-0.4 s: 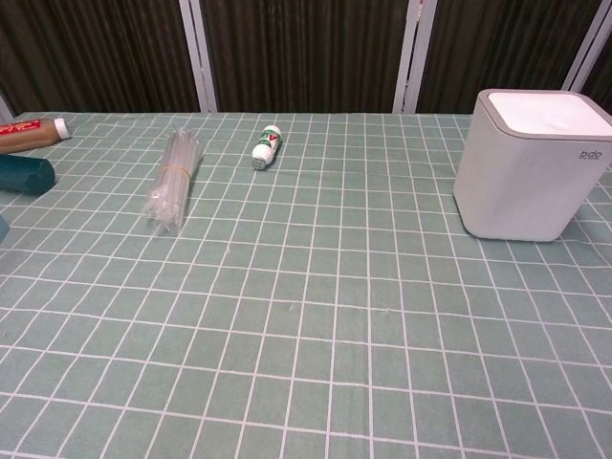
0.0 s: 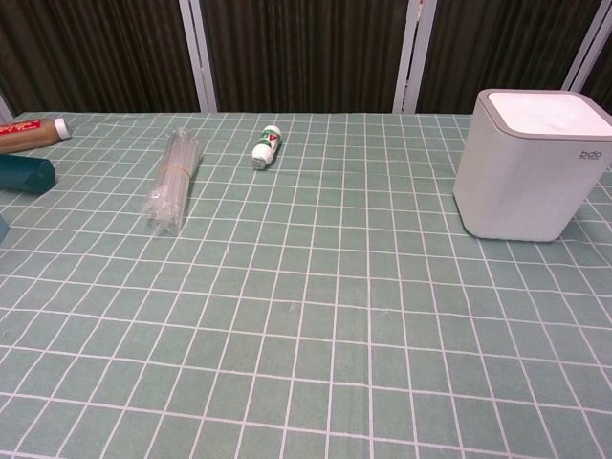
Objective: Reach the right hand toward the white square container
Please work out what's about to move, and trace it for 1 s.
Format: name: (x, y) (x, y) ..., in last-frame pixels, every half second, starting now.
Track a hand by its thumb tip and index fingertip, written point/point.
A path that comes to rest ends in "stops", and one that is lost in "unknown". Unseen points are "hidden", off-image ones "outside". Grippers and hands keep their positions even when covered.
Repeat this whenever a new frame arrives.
right hand: outside (580, 129)/(610, 113) (562, 127)/(604, 114)

